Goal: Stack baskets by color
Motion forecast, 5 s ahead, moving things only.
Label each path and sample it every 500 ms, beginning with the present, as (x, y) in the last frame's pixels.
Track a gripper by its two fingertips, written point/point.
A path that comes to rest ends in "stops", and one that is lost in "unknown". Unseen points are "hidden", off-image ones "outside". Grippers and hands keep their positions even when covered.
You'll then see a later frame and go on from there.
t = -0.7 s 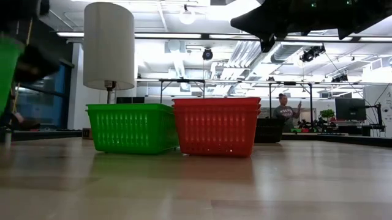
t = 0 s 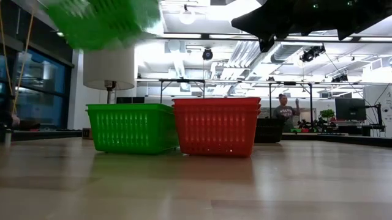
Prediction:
green plastic basket: (102, 18) (119, 75) (129, 111) (129, 118) (130, 122) stops
robot's left gripper: (134, 38)/(134, 38) (159, 94)/(159, 94) (152, 113)/(152, 113) (152, 113)/(149, 113) (164, 77)/(158, 72) (153, 29)/(146, 20) outside outside (109, 16)/(109, 16) (100, 49)/(100, 49) (102, 50)/(102, 50)
robot's right gripper: (232, 24)/(232, 24) (232, 23)/(232, 23) (232, 22)/(232, 22) (232, 24)/(232, 24) (233, 24)/(233, 24) (233, 19)/(233, 19) (231, 8)/(231, 8) (231, 10)/(231, 10) (252, 2)/(252, 2) (261, 8)/(261, 8) (293, 15)/(293, 15)

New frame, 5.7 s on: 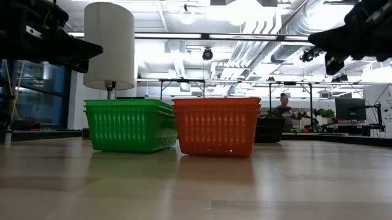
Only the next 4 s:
robot's left gripper: (102, 50)/(102, 50) (98, 43)/(98, 43) (81, 34)/(81, 34) stops
robot's right gripper: (308, 40)/(308, 40) (308, 53)/(308, 53) stops

